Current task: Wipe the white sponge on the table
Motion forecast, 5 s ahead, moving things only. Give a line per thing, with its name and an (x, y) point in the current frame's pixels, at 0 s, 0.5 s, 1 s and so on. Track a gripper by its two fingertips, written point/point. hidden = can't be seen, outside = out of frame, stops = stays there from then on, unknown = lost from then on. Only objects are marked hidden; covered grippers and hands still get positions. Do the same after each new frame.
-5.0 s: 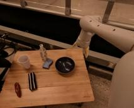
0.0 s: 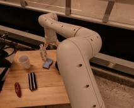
robot's right gripper: (46, 50)/(60, 50) (44, 52)/(58, 51) (43, 53)/(57, 51) (42, 54)/(56, 52) (42, 55)/(56, 53) (41, 56)/(55, 54) (41, 57)/(55, 55) (40, 58)/(54, 55) (40, 58)/(53, 56) (39, 59)/(53, 57) (39, 60)/(52, 58)

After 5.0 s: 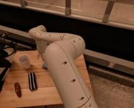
white sponge: (43, 53) (43, 53) (43, 53) (43, 54) (44, 54) (44, 55) (44, 55) (44, 55) (44, 56) (44, 57) (44, 58)
robot's right gripper: (39, 60)/(52, 58) (39, 60)/(53, 58) (39, 60)/(53, 59) (39, 60)/(52, 59) (40, 59)/(54, 60) (40, 61)/(53, 61) (40, 62)/(53, 61) (40, 62)/(53, 62) (40, 63)/(53, 63) (38, 64)/(51, 63) (39, 65)/(52, 64)

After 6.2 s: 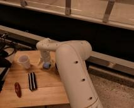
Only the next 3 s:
white sponge: (44, 59) (44, 61) (44, 62) (44, 64) (45, 66) (45, 66) (44, 61)
robot's right gripper: (39, 66)/(52, 65) (39, 66)/(52, 65) (39, 66)/(52, 65) (41, 69)/(49, 68) (45, 72)/(46, 71) (44, 72)/(48, 72) (39, 65)/(52, 64)

